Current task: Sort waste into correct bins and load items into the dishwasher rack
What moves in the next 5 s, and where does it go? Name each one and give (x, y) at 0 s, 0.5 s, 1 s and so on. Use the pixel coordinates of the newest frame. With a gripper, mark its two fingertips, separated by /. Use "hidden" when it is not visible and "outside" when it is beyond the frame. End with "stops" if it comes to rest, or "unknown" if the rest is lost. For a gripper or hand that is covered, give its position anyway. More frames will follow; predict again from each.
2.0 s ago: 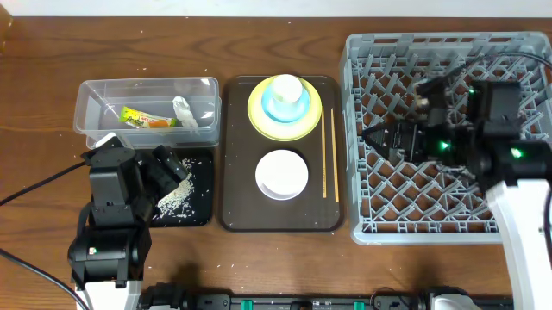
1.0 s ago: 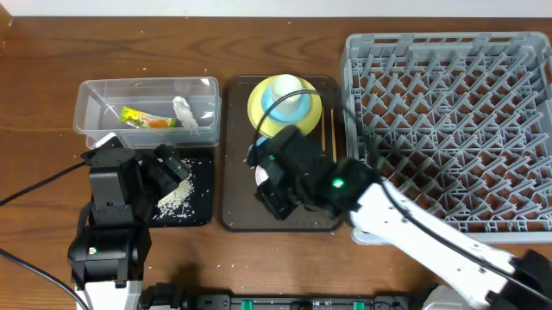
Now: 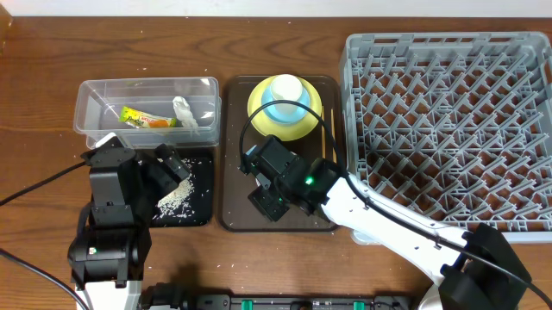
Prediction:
pinkish white bowl: (282, 175) hidden (282, 175) (282, 175) (282, 175) (282, 175) (285, 176) (294, 178) (295, 178) (295, 178) (282, 155)
robot's right gripper: (256, 204)/(273, 188) (250, 195)/(265, 181) (250, 198)/(265, 184) (262, 198)/(276, 186) (264, 197)/(277, 186) (267, 200)/(274, 192) (272, 199)/(275, 194) (278, 201)/(279, 200) (276, 203)/(279, 198) (279, 203)/(280, 201) (280, 203)/(280, 203)

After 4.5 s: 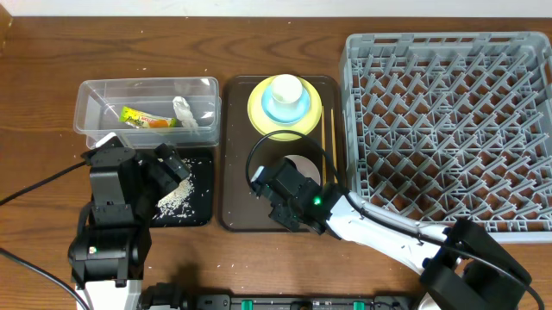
pinkish white bowl: (295, 178) (282, 155) (269, 132) (318, 60) (366, 41) (364, 54) (364, 55) (364, 55) (364, 55) (369, 61) (373, 65)
robot's right gripper: (279, 203)/(280, 201) (280, 203)/(280, 203) (256, 160)/(256, 160) (327, 60)/(327, 60) (373, 41)/(373, 41) (370, 54)/(370, 54) (369, 51)/(369, 51) (374, 35)/(374, 35) (370, 46)/(370, 46) (383, 55)/(383, 56) (402, 55)/(400, 59)

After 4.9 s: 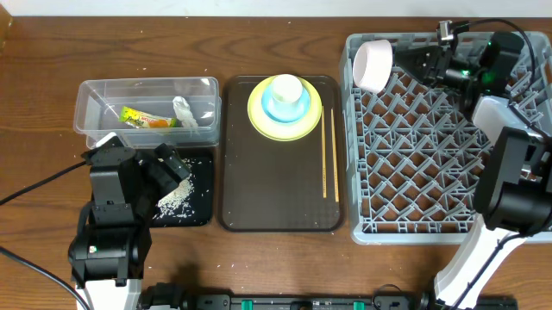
pinkish white bowl: (373, 65) (373, 65) (373, 65) (373, 65) (373, 65) (383, 69) (388, 69) (388, 70) (388, 70) stops
robot's right gripper: (399, 54)/(398, 58) (414, 50)/(414, 53) (433, 43)/(436, 48) (382, 43)/(382, 43) (369, 62)/(369, 62) (392, 71)/(392, 71) (392, 78)/(392, 78) (391, 88)/(391, 88) (386, 81)/(387, 81) (365, 80)/(377, 77) (301, 103)/(315, 96)

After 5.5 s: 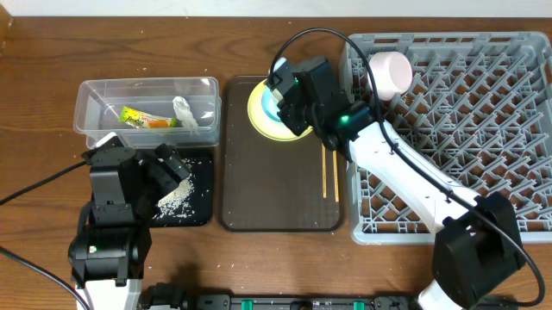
white cup: hidden hidden hidden hidden (302, 96) (361, 102) (361, 116) (363, 112) (361, 104) (366, 111) (370, 119)
robot's right gripper: (282, 100)/(291, 92) (276, 104)/(285, 96) (278, 107)/(283, 103) (281, 104)/(281, 104) (304, 104)/(304, 104) (373, 100)/(373, 100) (374, 116)/(374, 116) (376, 112)/(376, 112) (368, 114)/(368, 114) (373, 120)/(373, 120) (378, 127)/(378, 127)

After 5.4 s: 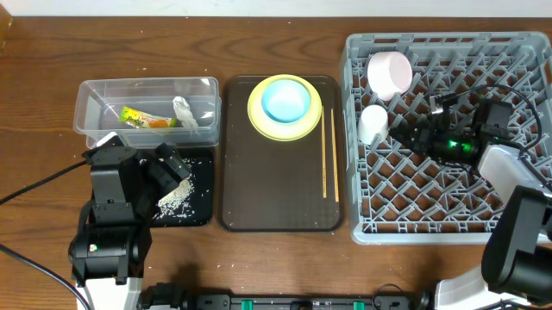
wooden chopstick: (323, 152) (323, 152) (323, 152) (323, 152) (323, 152) (323, 152) (321, 152) (321, 151) (323, 150) (362, 140) (410, 127)
robot's right gripper: (392, 131)/(392, 132) (391, 113)/(400, 113) (309, 156)/(319, 151) (292, 167)/(309, 163) (310, 165)/(322, 164) (316, 162)/(324, 163) (314, 165)/(320, 165) (315, 165)/(321, 166) (323, 163)/(323, 163) (356, 132)/(356, 132) (431, 133)/(431, 133)

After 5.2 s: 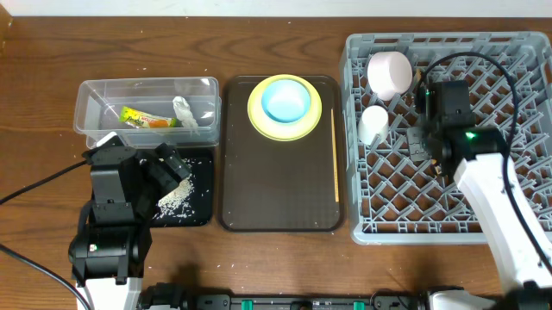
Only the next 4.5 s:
wooden chopstick: (429, 122) (408, 130) (399, 140) stops
robot's right gripper: (427, 138)/(427, 138) (413, 138)/(424, 136) (386, 134)/(395, 133) (308, 147)/(314, 145) (298, 148)/(306, 146) (302, 156)/(311, 153) (303, 155)/(313, 152) (321, 149)/(329, 149) (326, 156)/(336, 156) (320, 157)/(331, 157)

